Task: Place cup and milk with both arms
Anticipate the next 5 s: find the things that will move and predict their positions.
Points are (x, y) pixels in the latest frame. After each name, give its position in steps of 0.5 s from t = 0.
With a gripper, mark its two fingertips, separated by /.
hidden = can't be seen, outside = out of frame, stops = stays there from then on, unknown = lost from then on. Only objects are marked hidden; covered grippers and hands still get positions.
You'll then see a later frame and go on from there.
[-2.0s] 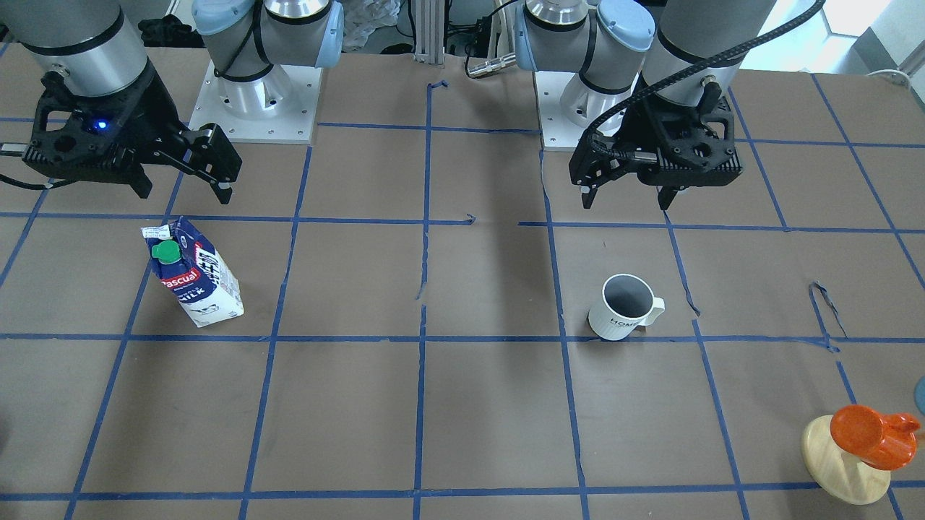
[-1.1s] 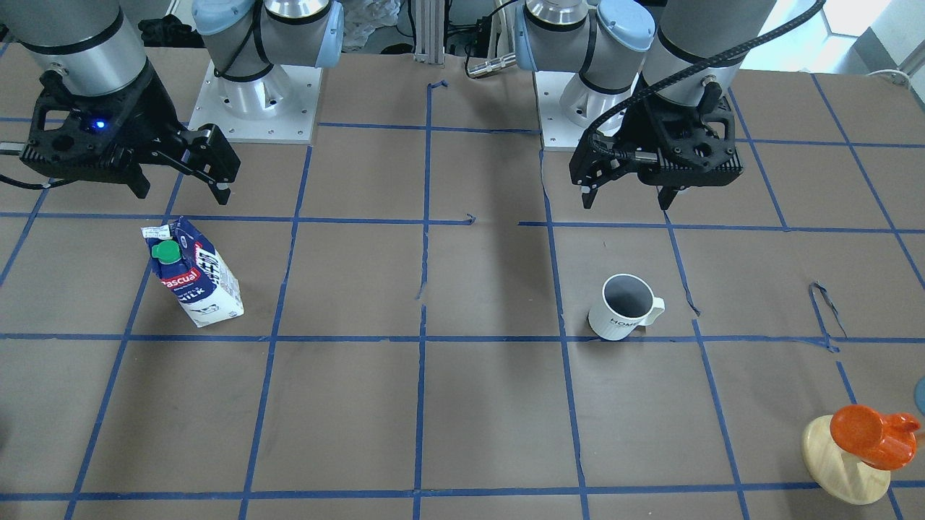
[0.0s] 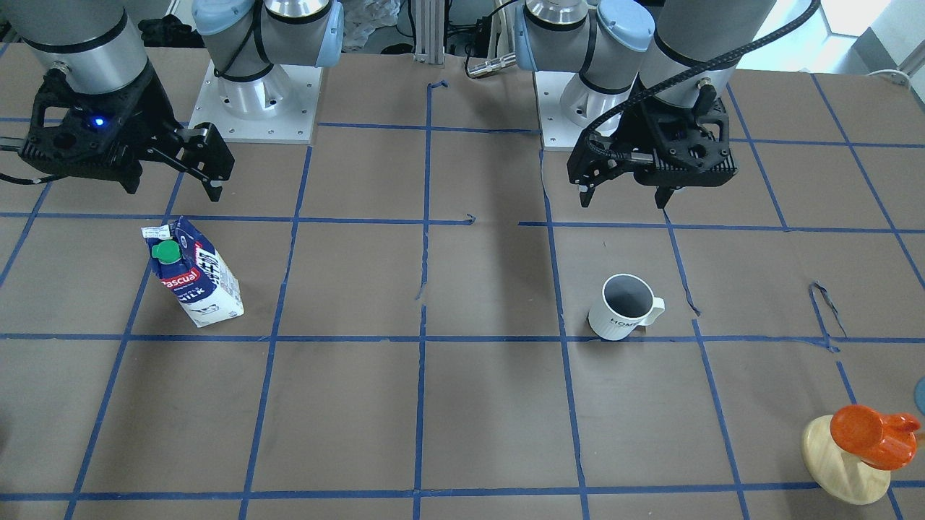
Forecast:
white mug: (623, 306) (623, 306) (623, 306) (623, 306) (623, 306) (617, 311) (604, 322) (591, 333) (546, 352) (477, 377) (442, 391)
robot's left gripper: (654, 203)/(587, 203) (652, 203)/(585, 202) (640, 222)/(578, 219) (650, 257)/(595, 256) (635, 290)/(585, 288) (622, 301)/(585, 299) (605, 303)/(602, 303) (593, 317)/(590, 317) (524, 337)/(522, 337) (446, 363)/(444, 363) (407, 385)/(404, 385)
robot's right gripper: (220, 196)/(145, 188) (220, 196)/(145, 188) (218, 197)/(143, 189) (196, 206)/(122, 196) (193, 211)/(119, 205) (208, 215)/(139, 217) (213, 219)/(146, 225) (205, 233)/(138, 239) (205, 244)/(139, 251) (203, 254)/(141, 261) (201, 254)/(145, 261)

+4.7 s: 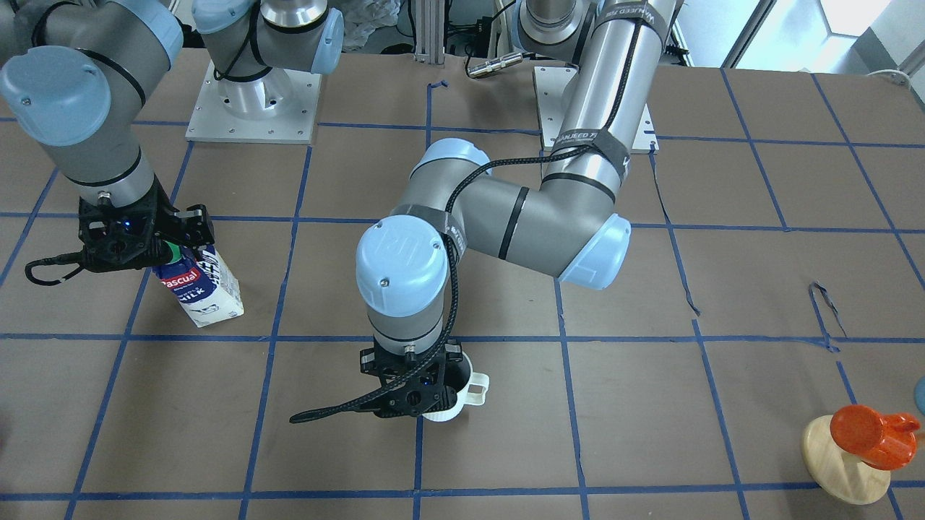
blue and white milk carton: (195, 273) (195, 273) (198, 277) (207, 292) (216, 307) (248, 334) (312, 377) (328, 382) (345, 387) (359, 391) (363, 390)
white mug: (448, 387) (438, 394) (431, 399) stops
robot's left gripper: (419, 375)/(416, 376) (405, 387)/(402, 388) (413, 385)/(392, 388) (470, 364)/(412, 368) (538, 302)/(482, 298) (586, 226)/(522, 223) (631, 217)/(565, 214) (638, 220)/(572, 218) stops
robot's right gripper: (201, 255)/(144, 262) (201, 254)/(146, 261) (192, 257)/(158, 261) (189, 255)/(162, 258) (198, 273)/(172, 276) (244, 316)/(216, 318) (308, 356)/(280, 357) (344, 368)/(316, 369) (356, 371)/(329, 371) (360, 375)/(333, 375) (369, 375)/(341, 373)

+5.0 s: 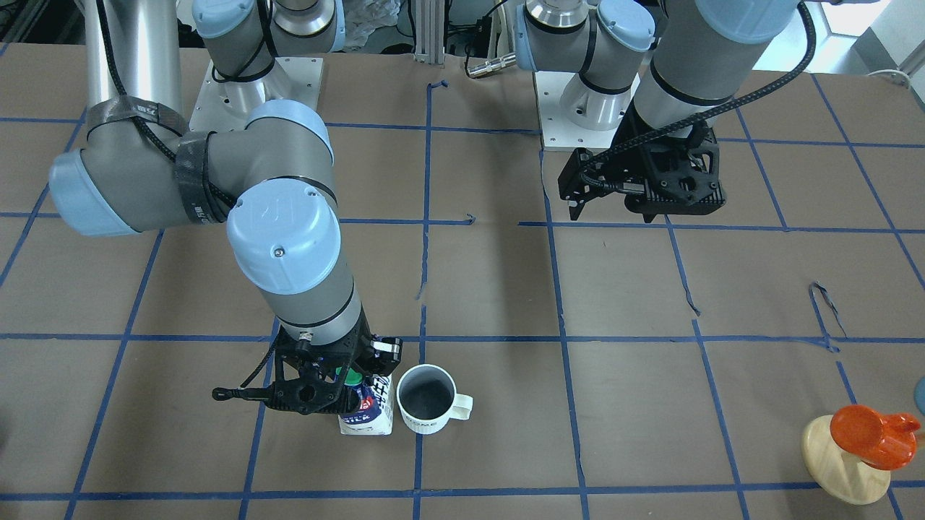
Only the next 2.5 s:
robot's right gripper: (369, 375)/(341, 373) (378, 375)/(335, 372) (374, 350)/(304, 345) (304, 290)/(232, 283) (240, 232)/(165, 219) (248, 204)/(173, 194)

